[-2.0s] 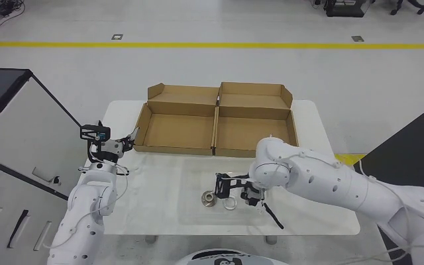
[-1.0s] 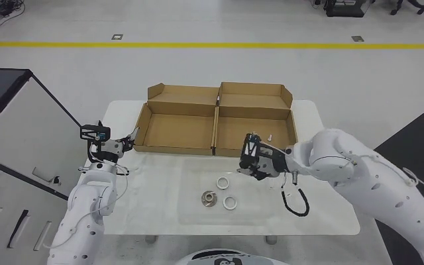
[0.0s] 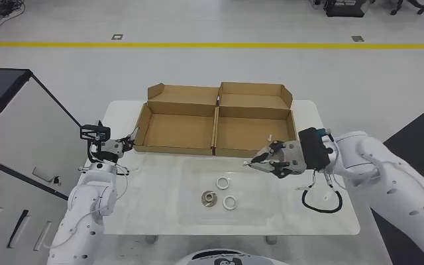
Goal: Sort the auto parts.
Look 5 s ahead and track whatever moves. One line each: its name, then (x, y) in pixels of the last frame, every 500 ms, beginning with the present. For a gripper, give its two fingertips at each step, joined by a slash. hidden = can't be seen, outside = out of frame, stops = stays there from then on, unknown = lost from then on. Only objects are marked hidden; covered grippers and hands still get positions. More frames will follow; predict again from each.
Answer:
small silver bolt: (246, 164) (247, 165) (246, 165) (245, 169) (244, 175) (244, 180) (254, 180) (305, 181) (280, 174) (257, 166) (256, 164)
robot's right gripper: (248, 163)/(248, 162) (249, 164)/(249, 164) (249, 163)/(249, 162) (247, 167)/(247, 166) (238, 171)/(238, 170) (248, 175)/(248, 174) (248, 175)/(248, 174) (301, 173)/(300, 172) (275, 168)/(274, 167) (245, 167)/(245, 166) (282, 162)/(282, 161)

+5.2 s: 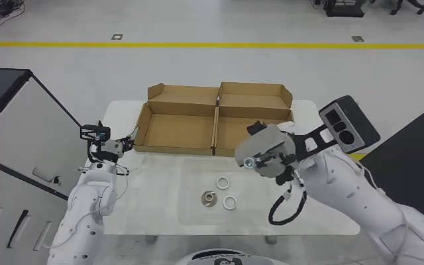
small silver bolt: (250, 163) (255, 155) (275, 154) (265, 167) (273, 184) (316, 201) (295, 163) (274, 104) (276, 87) (275, 96) (265, 100)
robot's right gripper: (255, 160)/(254, 159) (232, 157)/(231, 155) (281, 150)/(280, 149) (250, 167)/(249, 166) (285, 185)/(284, 183) (317, 195)/(316, 193) (317, 194)/(316, 192) (266, 88)/(266, 87) (279, 89)/(279, 89) (282, 94)/(282, 94) (264, 96)/(264, 96)

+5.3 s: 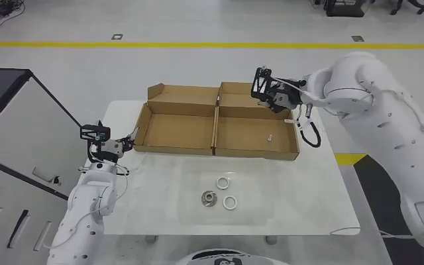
small silver bolt: (259, 103) (257, 115) (257, 122) (257, 122) (254, 123) hidden hidden hidden (258, 134) stops
robot's right gripper: (260, 102)/(260, 101) (258, 113)/(258, 112) (257, 120)/(257, 120) (257, 120)/(257, 120) (256, 120)/(256, 119) (264, 115)/(264, 114) (265, 119)/(265, 119) (261, 127)/(261, 127) (259, 133)/(259, 133) (257, 134)/(257, 134) (258, 137)/(257, 132)

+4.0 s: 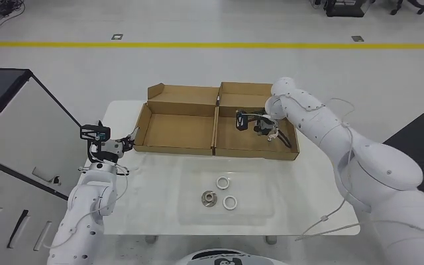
robot's right gripper: (259, 133)/(259, 133) (257, 134)/(257, 134) (258, 137)/(257, 132) (256, 140)/(254, 118) (251, 136)/(248, 103) (260, 136)/(256, 100) (279, 145)/(272, 103) (279, 144)/(272, 103) (274, 146)/(267, 104) (274, 144)/(268, 99) (274, 144)/(268, 99)

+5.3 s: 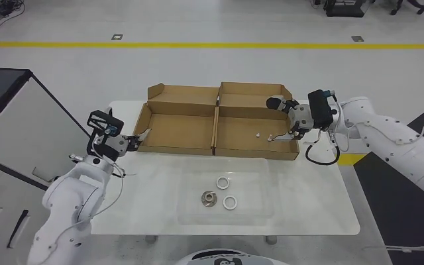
robot's left gripper: (108, 110)/(153, 131) (149, 117)/(180, 155) (160, 123)/(188, 161) (171, 130)/(196, 172) (192, 131)/(213, 173) (203, 139)/(217, 182) (208, 145)/(220, 190) (209, 148)/(221, 193) (210, 147)/(222, 192) (224, 160)/(229, 204) (233, 166)/(234, 207)

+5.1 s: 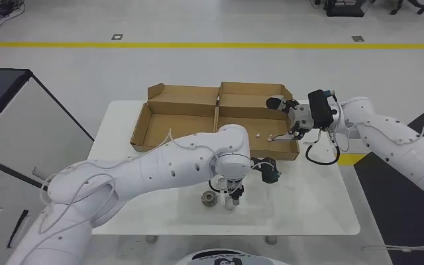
silver metal ring: (230, 203) (230, 203) (230, 203) (230, 203) (230, 203) (230, 203) (229, 201) (226, 191) (220, 184) (211, 178) (206, 174)
robot's left gripper: (234, 169)/(235, 207) (235, 178)/(236, 206) (232, 185)/(232, 207) (230, 188)/(231, 207) (228, 192)/(229, 206) (227, 193)/(228, 203) (227, 197)/(227, 198) (228, 187)/(228, 188) (211, 180)/(211, 180) (204, 178)/(204, 179) (204, 164)/(204, 164)

